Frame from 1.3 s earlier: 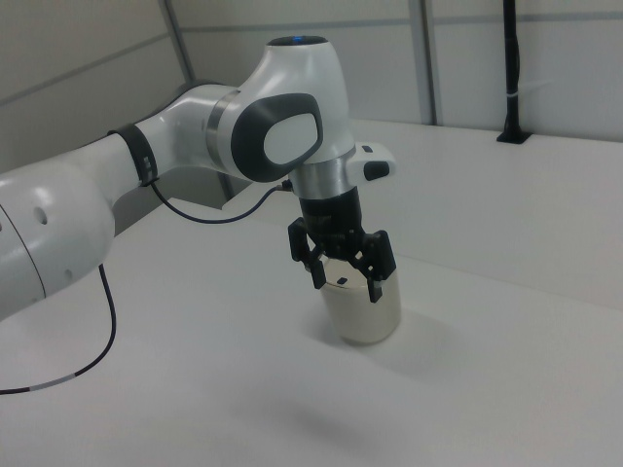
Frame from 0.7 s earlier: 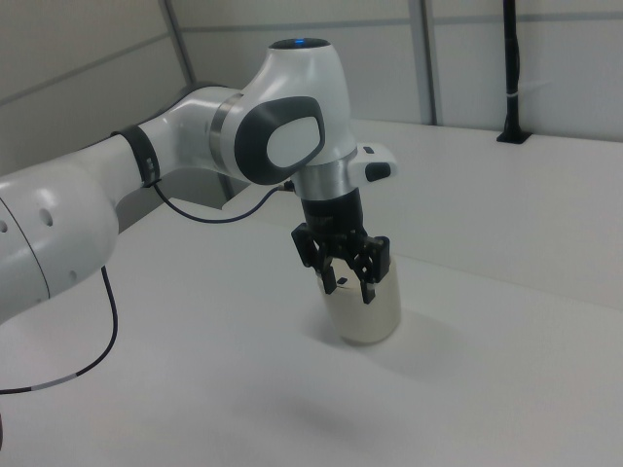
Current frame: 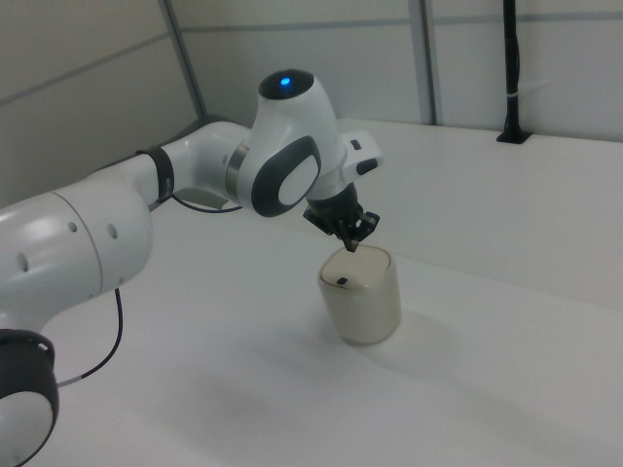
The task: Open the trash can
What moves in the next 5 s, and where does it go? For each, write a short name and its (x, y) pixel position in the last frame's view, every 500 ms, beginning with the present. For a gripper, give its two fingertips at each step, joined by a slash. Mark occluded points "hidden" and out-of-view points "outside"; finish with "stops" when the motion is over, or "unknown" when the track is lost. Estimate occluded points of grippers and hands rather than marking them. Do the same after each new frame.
gripper: (355, 249)/(355, 249) (337, 262)/(336, 262) (339, 265)/(339, 265) (340, 267)/(340, 267) (349, 265)/(348, 265) (365, 248)/(364, 248) (360, 277)/(360, 277) (363, 291)/(363, 291) (359, 284)/(359, 284) (356, 279)/(356, 279) (352, 279)/(352, 279)

